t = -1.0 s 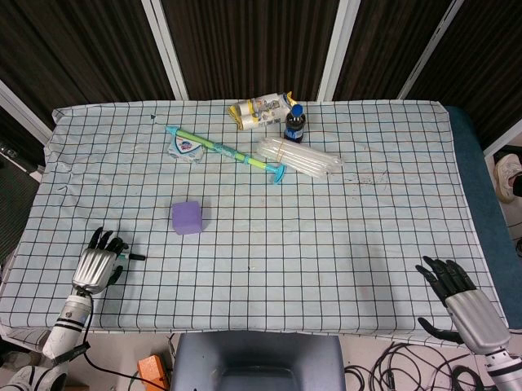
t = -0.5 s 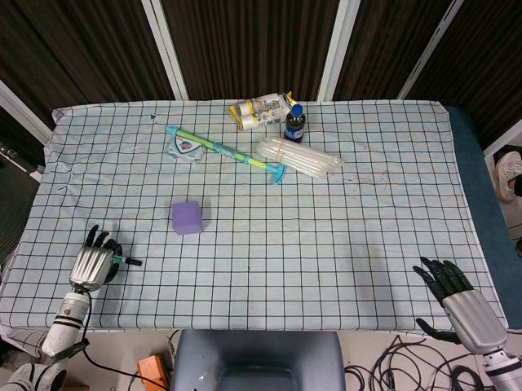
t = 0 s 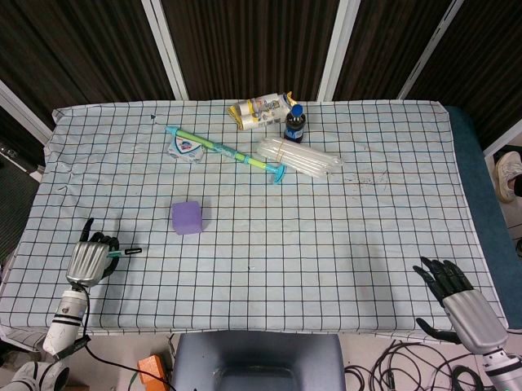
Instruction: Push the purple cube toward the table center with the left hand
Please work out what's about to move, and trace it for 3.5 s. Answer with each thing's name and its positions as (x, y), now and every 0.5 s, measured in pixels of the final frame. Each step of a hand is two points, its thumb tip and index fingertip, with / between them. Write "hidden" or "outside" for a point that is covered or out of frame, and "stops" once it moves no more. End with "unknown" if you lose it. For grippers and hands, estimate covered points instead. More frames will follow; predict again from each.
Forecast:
purple cube: (187, 218) (187, 218) (194, 218) (221, 219) (244, 220) (254, 221) stops
green marker with black cap: (121, 253) (126, 223) (149, 221) (185, 220) (202, 220) (158, 237) (149, 253) (149, 253)
left robot hand: (117, 256)/(115, 248) (122, 227)/(121, 219) (146, 224)/(145, 216) (183, 223)/(181, 215) (200, 224)/(199, 215) (155, 240)/(153, 232) (146, 256)/(149, 241) (135, 283)/(139, 243)
right robot hand: (417, 319)/(413, 266) (416, 317)/(412, 265) (420, 316)/(417, 263) (422, 316)/(420, 263) (426, 318)/(424, 264) (427, 320)/(424, 266) stops

